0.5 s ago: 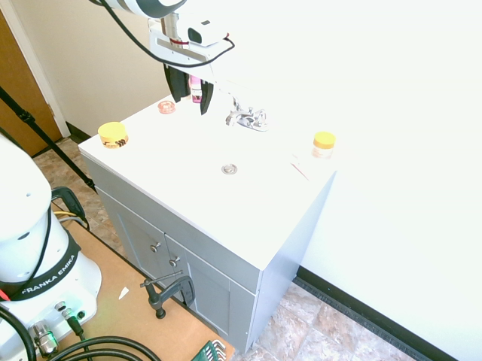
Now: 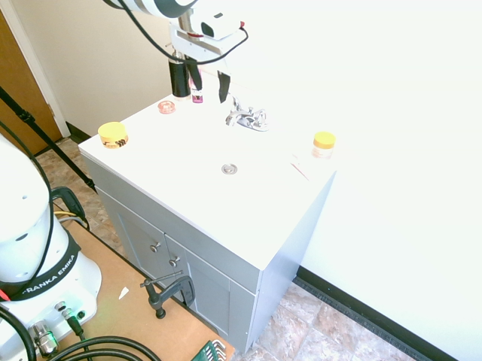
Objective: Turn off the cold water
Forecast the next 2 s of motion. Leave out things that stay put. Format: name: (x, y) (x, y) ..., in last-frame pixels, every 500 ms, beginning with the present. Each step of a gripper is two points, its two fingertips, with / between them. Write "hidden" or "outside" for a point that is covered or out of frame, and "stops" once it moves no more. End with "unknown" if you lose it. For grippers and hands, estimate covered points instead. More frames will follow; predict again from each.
chrome faucet handle: (258, 116) (258, 116) (259, 117) (264, 119) (268, 115)
gripper: (231, 94)/(211, 82) (268, 108)/(250, 97) (279, 118)/(262, 108) (288, 120)/(270, 110) (297, 118)/(279, 109)

